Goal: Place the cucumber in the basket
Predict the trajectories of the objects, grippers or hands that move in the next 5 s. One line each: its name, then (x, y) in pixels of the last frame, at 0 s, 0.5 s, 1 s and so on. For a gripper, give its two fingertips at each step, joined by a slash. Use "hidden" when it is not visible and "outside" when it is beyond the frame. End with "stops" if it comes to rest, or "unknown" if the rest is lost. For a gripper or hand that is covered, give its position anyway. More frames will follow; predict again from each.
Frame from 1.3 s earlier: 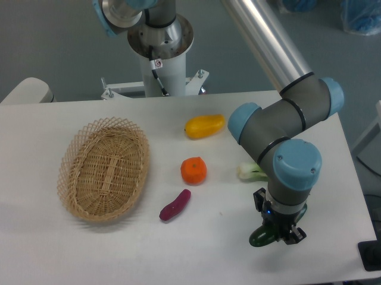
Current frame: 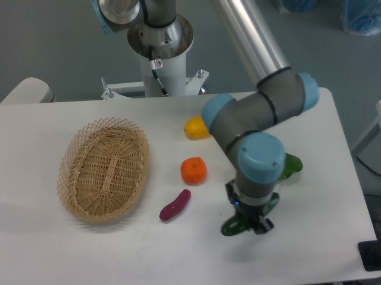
dark green cucumber: (251, 215) (206, 185) (157, 163) (120, 157) (105, 164) (105, 174) stops
gripper: (251, 225)/(244, 217) (204, 192)/(198, 183) (152, 169)/(149, 161) (113, 164)/(108, 156) (105, 173)/(97, 164) (107, 182)/(90, 165) (113, 190)/(90, 168) (154, 197)/(133, 174) (215, 203)/(194, 177) (260, 206)/(240, 179) (281, 208)/(258, 183)

